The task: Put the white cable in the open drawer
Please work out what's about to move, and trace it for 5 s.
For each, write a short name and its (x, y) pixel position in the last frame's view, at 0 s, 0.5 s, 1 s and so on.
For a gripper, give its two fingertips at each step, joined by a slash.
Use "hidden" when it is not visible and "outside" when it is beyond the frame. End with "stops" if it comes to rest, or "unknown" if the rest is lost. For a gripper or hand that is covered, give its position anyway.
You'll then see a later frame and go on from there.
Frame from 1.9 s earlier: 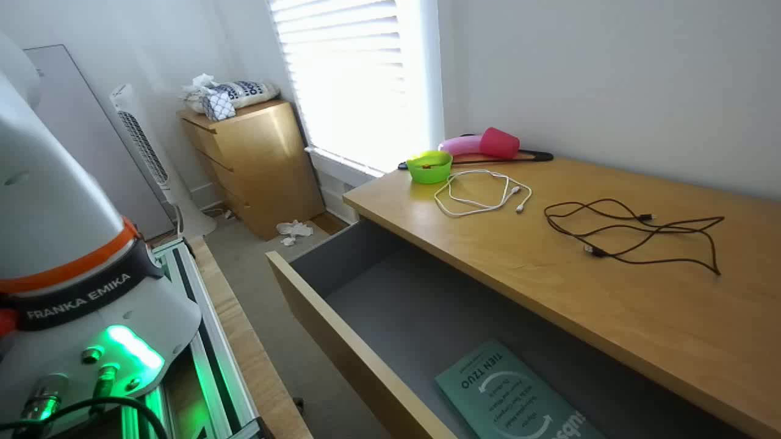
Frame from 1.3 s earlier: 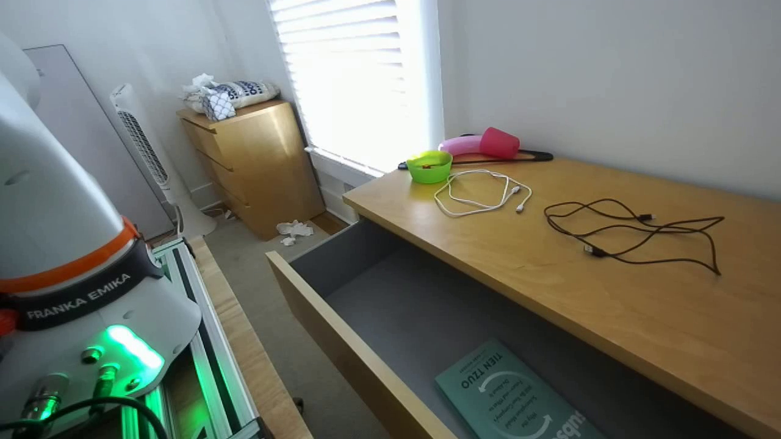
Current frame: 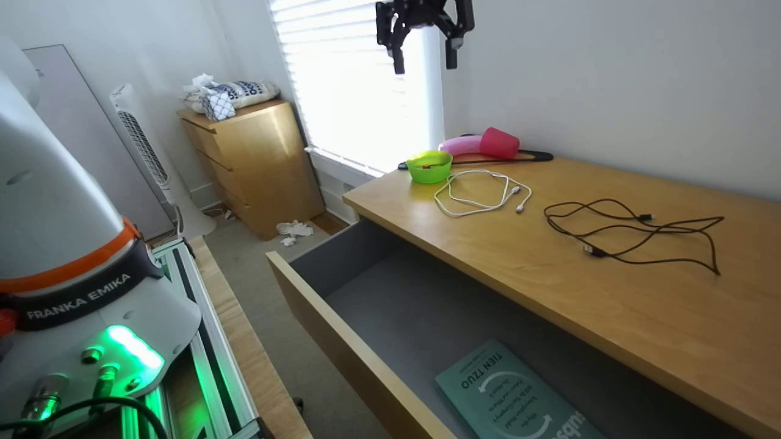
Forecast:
black two-finger gripper: (400, 73)/(451, 68) (431, 120)/(478, 121) (440, 137)/(485, 139) (444, 144)/(490, 147) (460, 161)/(503, 166) (477, 177)/(519, 182) (490, 185)/(526, 191) (498, 192)/(521, 195) (507, 198)/(516, 200) stops

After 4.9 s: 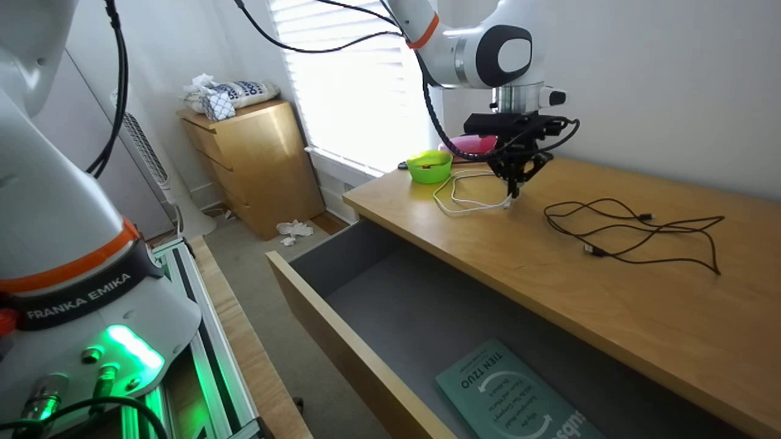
white cable: (478, 191) (464, 193) (449, 194) (439, 218) (450, 279) (471, 328) (492, 374) (519, 404) (552, 416) (568, 423) (565, 424)
black two-finger gripper: (510, 196)/(516, 198) (500, 191)/(507, 193) (490, 185)/(497, 187) (483, 206)/(491, 209) (494, 273)/(502, 275) (513, 325)/(521, 327) (538, 372)/(547, 375) (561, 406)/(583, 410) (577, 424)/(625, 429) (579, 386)/(641, 392) (564, 284)/(629, 291)

